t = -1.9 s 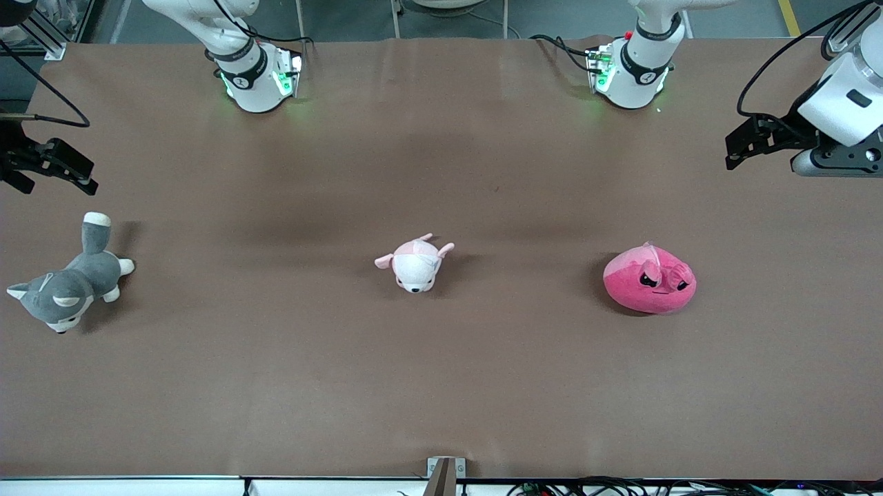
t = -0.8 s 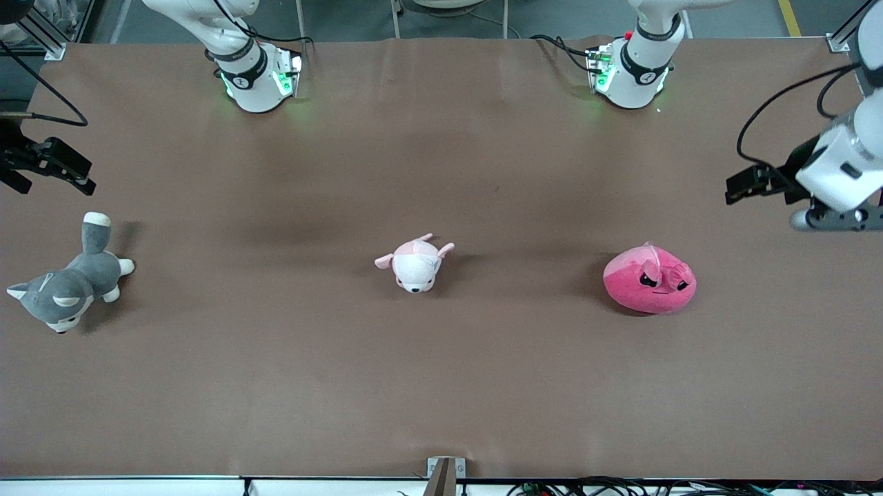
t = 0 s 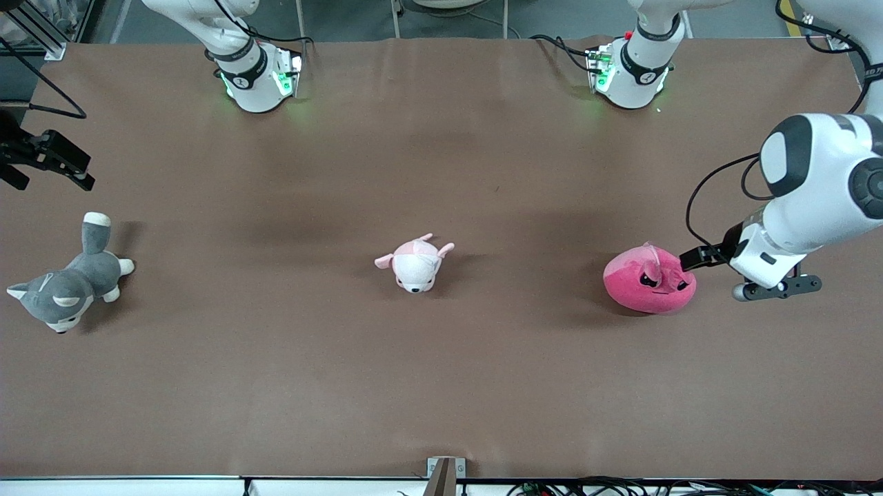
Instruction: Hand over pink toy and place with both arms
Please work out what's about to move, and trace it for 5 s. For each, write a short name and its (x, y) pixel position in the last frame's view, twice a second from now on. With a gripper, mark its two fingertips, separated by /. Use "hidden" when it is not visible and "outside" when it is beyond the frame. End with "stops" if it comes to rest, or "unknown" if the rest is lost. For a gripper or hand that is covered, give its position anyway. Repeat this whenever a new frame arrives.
round bright pink plush toy: (650, 280) (650, 280) (645, 277) (631, 271) (588, 256) (529, 227) (459, 220) (406, 221) (386, 219) stops
robot's left gripper: (685, 267)/(727, 261) (677, 277)/(704, 272) (678, 277)/(682, 277) (672, 269)/(676, 269) (619, 247)/(623, 246) (539, 204)/(543, 203) (473, 188)/(476, 187) (414, 193)/(418, 192) (400, 195)/(403, 193) stops
robot's right gripper: (28, 185)/(89, 186) (27, 187)/(87, 188) (48, 190)/(107, 188) (120, 188)/(168, 177) (222, 178)/(256, 162) (268, 175)/(294, 159) (283, 171)/(310, 153) (319, 169)/(347, 151) (339, 185)/(368, 169) (340, 197)/(371, 181) (343, 205)/(370, 192)

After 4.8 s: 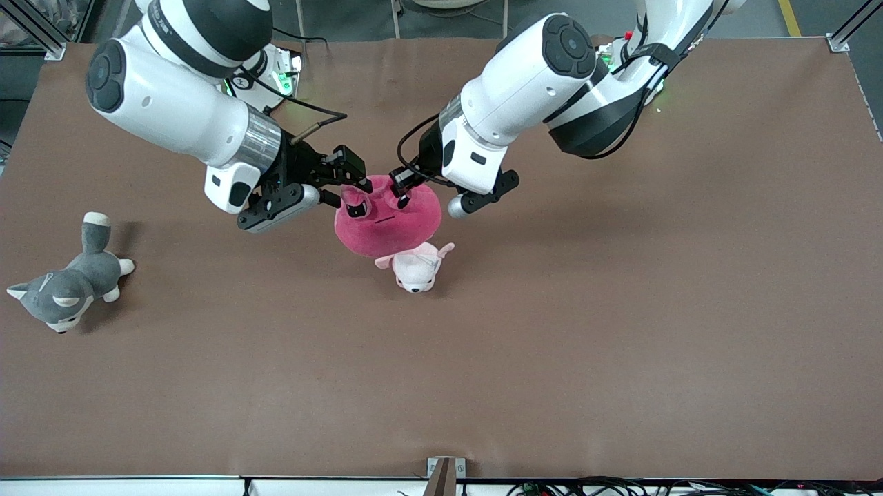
round bright pink plush toy: (388, 218) (374, 223) (360, 228) (346, 233) (305, 245) (263, 257) (236, 267) stops
robot's left gripper: (396, 192)/(399, 191) (396, 193)/(399, 191) (392, 198)/(405, 192) (418, 234)/(456, 216) (541, 280)/(587, 271) (660, 295)/(712, 291) (696, 268)/(756, 265) (731, 216)/(794, 217) (720, 174)/(780, 176) (710, 163)/(768, 164) (711, 163)/(769, 164)
robot's right gripper: (341, 202)/(370, 188) (351, 206)/(366, 199) (354, 205)/(358, 203) (314, 216)/(319, 214) (195, 263)/(199, 262) (183, 266)/(186, 266) (199, 263)/(201, 263) (210, 265)/(211, 265) (213, 266)/(215, 266) (171, 281)/(186, 279) (103, 267)/(138, 266)

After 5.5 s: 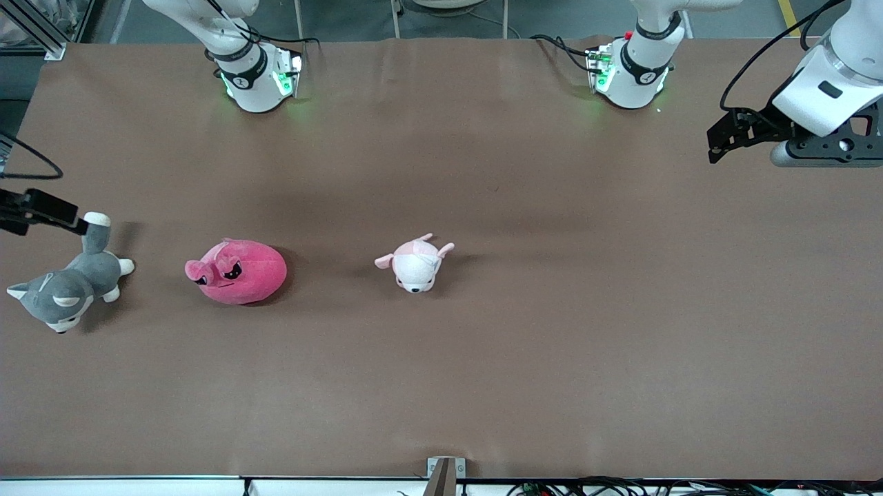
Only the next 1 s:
robot's right gripper: (27, 228)/(83, 228) (24, 204)/(82, 205) (37, 189)/(93, 190)

